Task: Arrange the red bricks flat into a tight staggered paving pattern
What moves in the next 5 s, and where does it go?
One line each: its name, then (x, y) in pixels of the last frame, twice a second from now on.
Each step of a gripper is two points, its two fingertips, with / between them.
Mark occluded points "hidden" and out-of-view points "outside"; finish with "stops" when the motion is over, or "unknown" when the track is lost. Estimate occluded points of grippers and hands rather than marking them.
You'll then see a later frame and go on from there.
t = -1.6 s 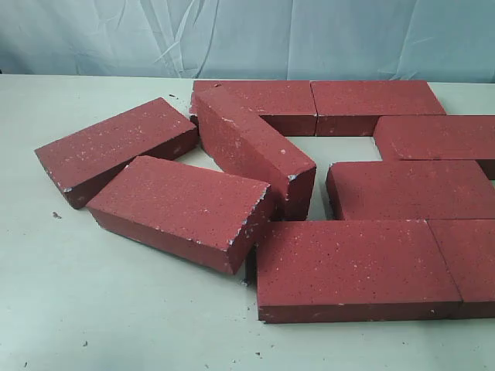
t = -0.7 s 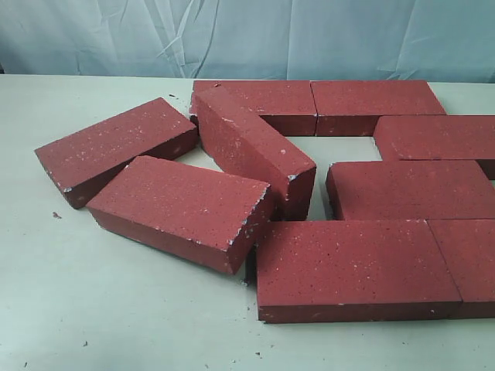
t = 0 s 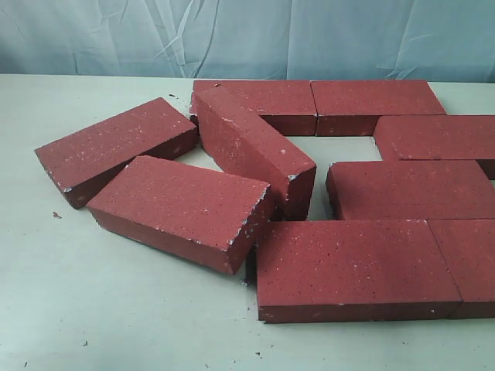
red brick: (254, 151) (254, 151) (254, 151) (254, 151) (256, 138) (261, 117) (277, 87) (261, 88) (259, 105) (260, 133) (262, 143)
robot's right gripper: outside (353, 34)/(353, 34) (251, 92)/(286, 73) (233, 119)/(269, 90) (231, 144)/(266, 118) (235, 108)/(256, 85) (262, 95)/(260, 59) (249, 113)/(243, 71) (251, 127)/(244, 86) (255, 147)/(244, 110) (258, 158)/(242, 101)

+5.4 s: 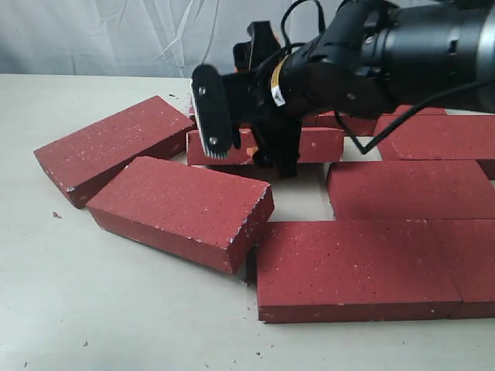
red brick: (182, 211) (182, 211) (182, 211) (182, 211) (182, 211) (182, 211) (179, 214) (163, 226) (160, 229) stops
robot's left gripper: outside outside outside outside outside outside outside outside outside outside (50, 60)/(50, 60)
robot's right gripper: (254, 150)/(240, 83) (342, 101)/(342, 101) (298, 152)/(298, 152) (291, 149)/(291, 149) (264, 163)/(264, 163) (299, 164)/(299, 164) (282, 187)/(282, 187) (235, 203)/(235, 203) (319, 111)/(319, 111) (318, 117)/(318, 117) (319, 107)/(319, 107)

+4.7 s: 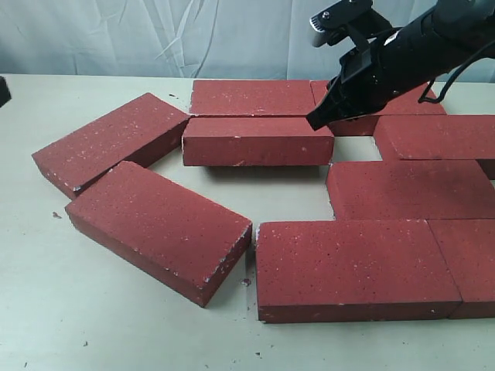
robot's left gripper: outside (73, 76)/(73, 76) (162, 124)/(163, 124) (183, 142)/(183, 142) (140, 134)/(140, 134) (166, 121)/(166, 121) (175, 125)/(175, 125) (188, 120)/(188, 120) (108, 26)/(108, 26) (78, 139)/(78, 140) (143, 146)/(143, 146)
robot's right gripper: (318, 114)/(318, 114) (321, 103)/(321, 103) (354, 108)/(354, 108) (349, 120)/(349, 120) (335, 131)/(335, 131) (323, 127)/(323, 127) (306, 144)/(306, 144) (284, 168)/(284, 168) (283, 166)/(283, 166) (283, 166)/(283, 166) (286, 172)/(286, 172)

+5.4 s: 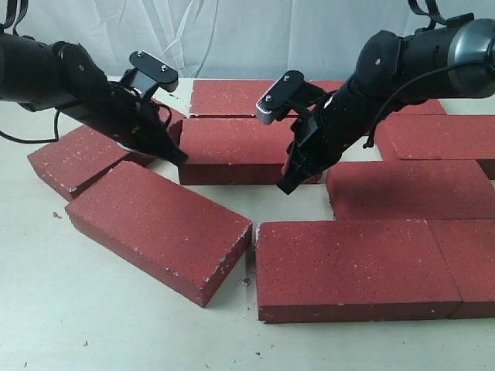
red brick: (251, 150) (254, 149) (257, 148) (258, 147) (259, 147) (262, 148) (268, 148) (275, 148) (289, 148) (310, 148) (321, 148)
robot's left gripper: (173, 151)/(173, 151) (178, 158)/(179, 158) (186, 154)/(186, 154) (186, 152)/(186, 152) (184, 158)/(184, 158) (186, 156)/(186, 156) (199, 160)/(199, 160) (203, 144)/(204, 144) (221, 148)/(221, 149) (242, 151)/(242, 152) (256, 153)/(257, 153)
robot's right gripper: (286, 174)/(286, 174) (287, 183)/(287, 183) (287, 175)/(287, 175) (289, 168)/(289, 168) (289, 164)/(289, 164) (296, 165)/(296, 165) (313, 171)/(313, 171) (327, 145)/(327, 145) (359, 140)/(359, 140) stops

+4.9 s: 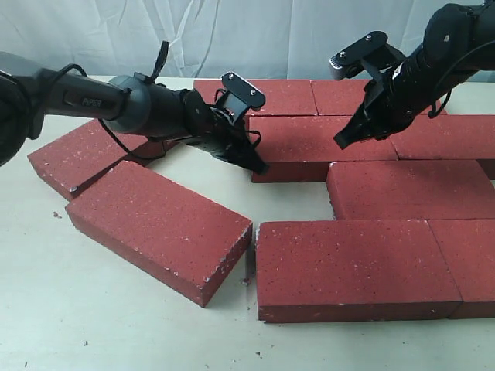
red brick: (160, 229) (160, 229) (160, 229) (160, 229) (160, 229) (160, 229) (160, 229) (161, 225) (164, 215) (167, 204) (170, 199)
robot's left gripper: (256, 153)/(257, 153) (250, 145)/(250, 145) (214, 107)/(215, 107) (127, 135)/(127, 135) (83, 148)/(83, 149) (85, 141)/(85, 141) (85, 140)/(85, 140) (85, 139)/(85, 139) (85, 139)/(85, 139) (85, 141)/(85, 142) (73, 160)/(73, 160)
robot's right gripper: (358, 138)/(358, 138) (358, 137)/(358, 137) (351, 134)/(351, 134) (302, 149)/(302, 149) (238, 225)/(238, 225) (153, 312)/(153, 312) (157, 323)/(157, 323) (172, 314)/(172, 314) (188, 273)/(188, 273) (203, 247)/(203, 247) (214, 234)/(214, 234)

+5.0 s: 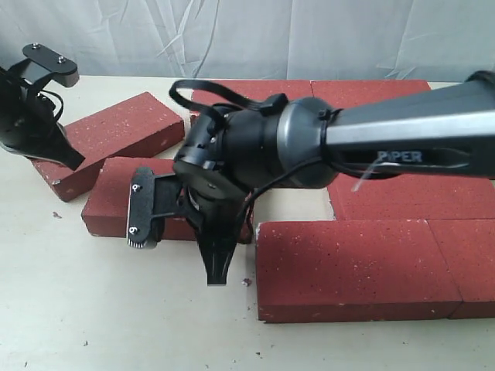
red brick: (170, 199) (170, 199) (170, 199) (173, 199) (181, 198) (191, 198) (204, 199) (217, 200) (224, 200) (232, 200) (247, 199)
robot's left gripper: (71, 161)/(72, 161) (67, 182)/(67, 182) (83, 198)/(83, 199) (89, 201)/(89, 201) (105, 204)/(106, 204) (107, 209)/(107, 209) (111, 211)/(111, 211) (135, 214)/(135, 214) (125, 211)/(125, 211) (151, 206)/(152, 206) (166, 205)/(167, 205)
robot's right gripper: (215, 233)/(215, 233) (286, 176)/(286, 176) (279, 195)/(279, 195) (272, 194)/(272, 194) (270, 196)/(270, 196) (287, 187)/(287, 187) (327, 159)/(327, 159) (321, 154)/(321, 154) stops

